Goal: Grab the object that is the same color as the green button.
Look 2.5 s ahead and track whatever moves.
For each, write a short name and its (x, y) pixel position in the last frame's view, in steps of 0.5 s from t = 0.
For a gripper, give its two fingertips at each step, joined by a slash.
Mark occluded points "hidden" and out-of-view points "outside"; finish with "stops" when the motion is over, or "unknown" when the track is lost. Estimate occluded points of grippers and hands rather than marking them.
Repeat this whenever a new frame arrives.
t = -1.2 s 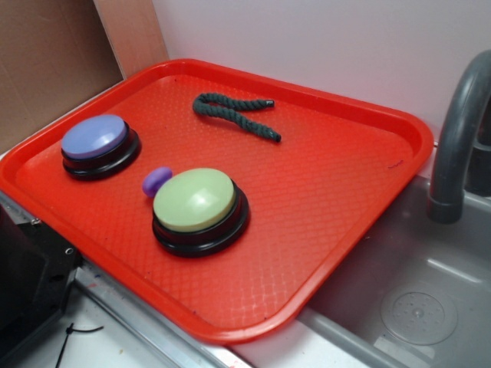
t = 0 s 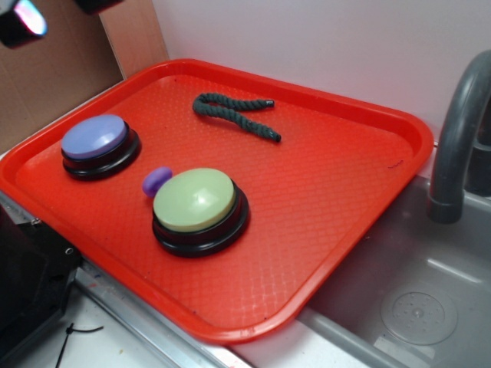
dark green rope: (232, 113) (232, 113) (232, 113) (232, 113) (232, 117) (217, 99)
robot's right gripper: (49, 38)/(111, 9) (148, 81)/(192, 40) (198, 115)/(241, 84) (211, 131)/(246, 110) (215, 131)/(234, 121) (194, 91)/(213, 86)

